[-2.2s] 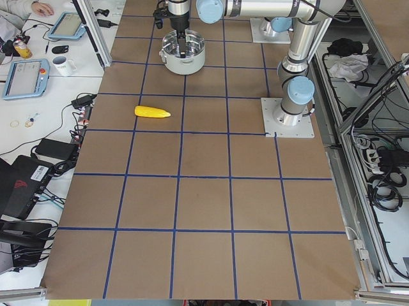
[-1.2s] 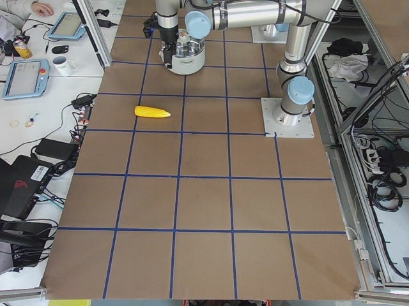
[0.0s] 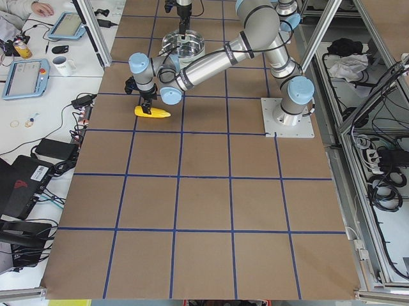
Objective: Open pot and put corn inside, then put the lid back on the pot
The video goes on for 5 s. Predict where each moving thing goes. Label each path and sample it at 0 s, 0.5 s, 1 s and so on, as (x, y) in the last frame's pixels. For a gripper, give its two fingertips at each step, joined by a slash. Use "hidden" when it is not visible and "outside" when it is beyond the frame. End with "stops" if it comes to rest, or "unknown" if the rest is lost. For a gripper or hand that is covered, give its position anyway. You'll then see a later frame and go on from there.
yellow corn cob: (152, 112) (153, 108) (153, 105) (156, 91) (167, 53) (173, 45) (179, 43) (184, 42) (183, 45) (183, 48) (183, 49)
glass pot lid: (183, 43) (182, 38) (181, 32) (181, 29) hidden hidden hidden hidden hidden hidden hidden
left gripper: (147, 115)/(148, 107) (149, 112)/(150, 105) (150, 110)/(151, 102) (155, 98)/(156, 90) (167, 63)/(167, 55) (174, 54)/(174, 47) (179, 51)/(179, 44) (183, 49)/(183, 42) (182, 51)/(182, 45) stops
right gripper: (183, 38)/(183, 32) (182, 33)/(182, 28) (181, 28)/(181, 24) (181, 22)/(181, 18) (181, 13)/(181, 9) (181, 10)/(181, 6) (181, 10)/(181, 6) (181, 9)/(181, 5) (181, 9)/(181, 5) (180, 12)/(180, 8) (180, 17)/(180, 14)

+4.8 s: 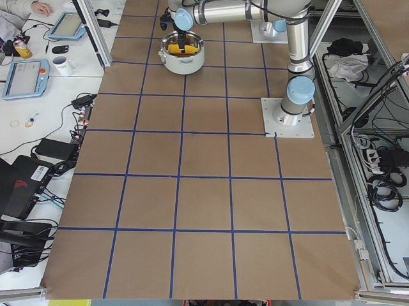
right gripper: (180, 14)/(180, 10) (180, 22)/(180, 19) (179, 31)/(179, 27) (180, 34)/(180, 30) (181, 35)/(181, 31) stops

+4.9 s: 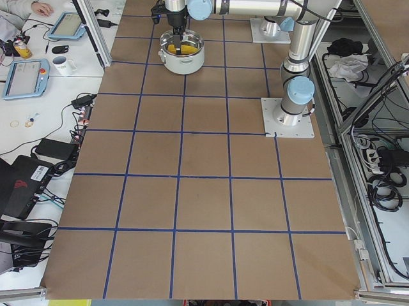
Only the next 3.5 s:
right gripper: (181, 38)/(181, 34) (182, 38)/(182, 34) (182, 39)/(182, 34) (182, 38)/(182, 34) (182, 37)/(182, 32) (181, 34)/(181, 29) (181, 31)/(181, 25) (180, 27)/(180, 22)

